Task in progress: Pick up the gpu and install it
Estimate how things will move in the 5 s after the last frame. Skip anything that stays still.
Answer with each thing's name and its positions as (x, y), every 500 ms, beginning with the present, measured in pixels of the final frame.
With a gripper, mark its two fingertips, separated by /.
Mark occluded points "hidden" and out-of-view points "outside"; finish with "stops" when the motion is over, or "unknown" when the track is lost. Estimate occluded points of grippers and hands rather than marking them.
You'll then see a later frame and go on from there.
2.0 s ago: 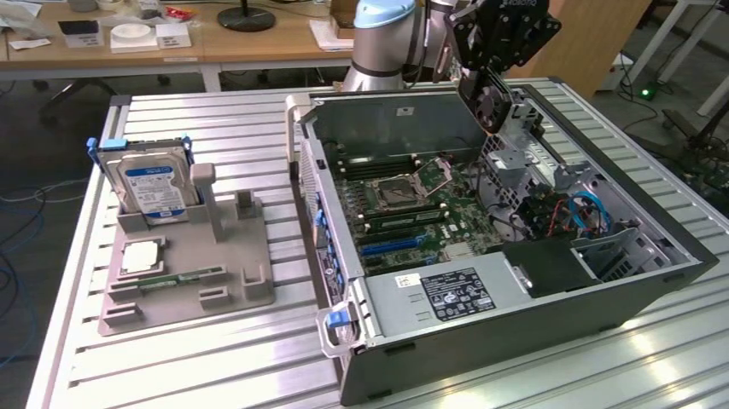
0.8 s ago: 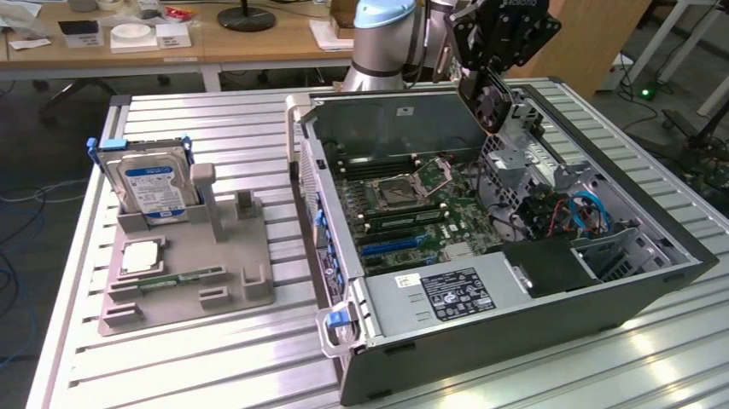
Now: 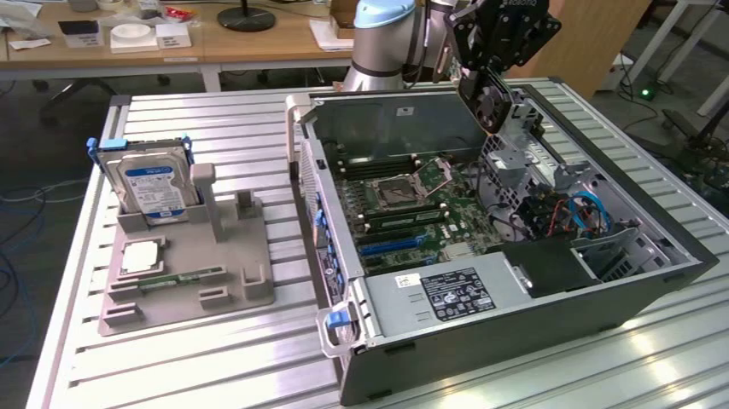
graphics card: (476, 87) (476, 87) (475, 86) (474, 86) (473, 85) (472, 84) (469, 83) (467, 82) stops

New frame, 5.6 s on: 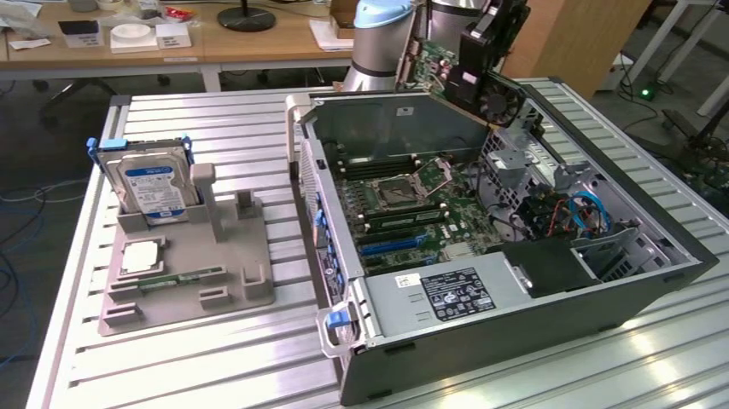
graphics card: (459, 82) (458, 83) (457, 84) (455, 85) (454, 87) (454, 89) (454, 91) (453, 92) (453, 94) stops

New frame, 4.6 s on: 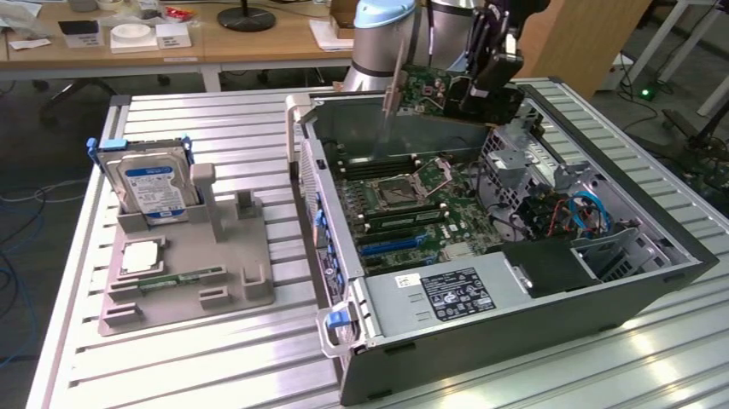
graphics card: (453, 97) (453, 99) (453, 101) (453, 104) (452, 106) (452, 109) (451, 111) (450, 114) stops
gripper: (465, 102)/(467, 110) (466, 103)/(469, 111) (469, 104)/(473, 112) (467, 107)/(471, 116) (463, 110)/(467, 119) (461, 112)/(466, 120) (460, 113)/(465, 122) (459, 116)/(464, 124) stops

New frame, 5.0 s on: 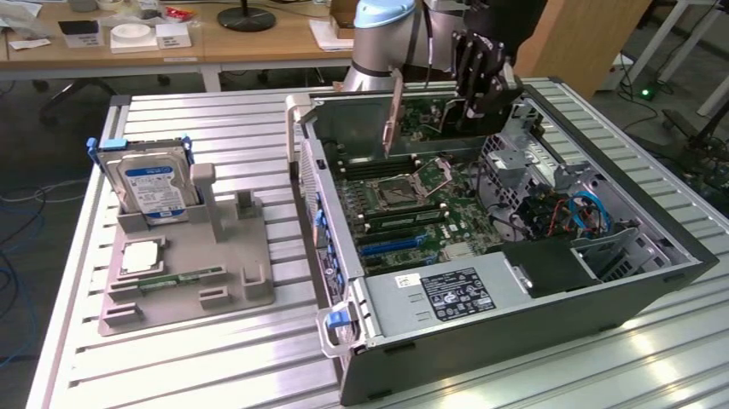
graphics card: (449, 118) (448, 120) (448, 122) (447, 123) (446, 126) (445, 128) (444, 130) (443, 132) stops
gripper: (457, 121)/(463, 129) (457, 122)/(462, 131) (456, 124)/(462, 133) (456, 126)/(461, 134) (455, 128)/(460, 136) (455, 130)/(460, 138) (454, 132)/(459, 140) (453, 134)/(458, 142) stops

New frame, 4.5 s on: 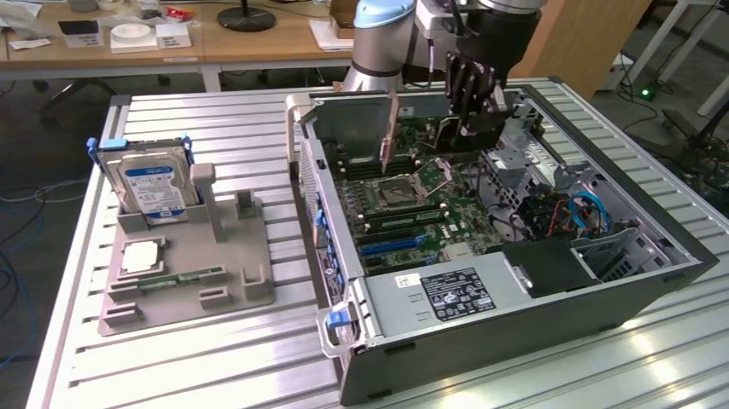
graphics card: (441, 135) (439, 136) (438, 137) (436, 139) (435, 140) (433, 144) (432, 147) (430, 149) (429, 152) (427, 155) (425, 157)
gripper: (452, 137)/(457, 145) (450, 137)/(455, 146) (448, 138)/(453, 147) (447, 138)/(452, 147) (446, 140)/(451, 149) (445, 144)/(450, 153) (442, 148)/(447, 157) (442, 150)/(447, 159) (442, 153)/(446, 162) (439, 156)/(443, 165) (435, 158)/(440, 167)

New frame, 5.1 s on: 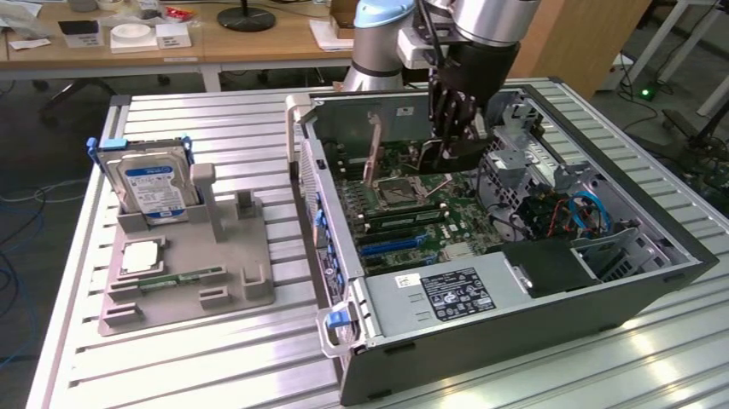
graphics card: (425, 158) (424, 161) (422, 164) (422, 166) (421, 168) (421, 169) (420, 171) (421, 172) stops
gripper: (435, 158)/(440, 167) (434, 161)/(438, 170) (432, 164)/(436, 173) (429, 165)/(433, 174) (430, 167)/(434, 177) (430, 169)/(434, 178) stops

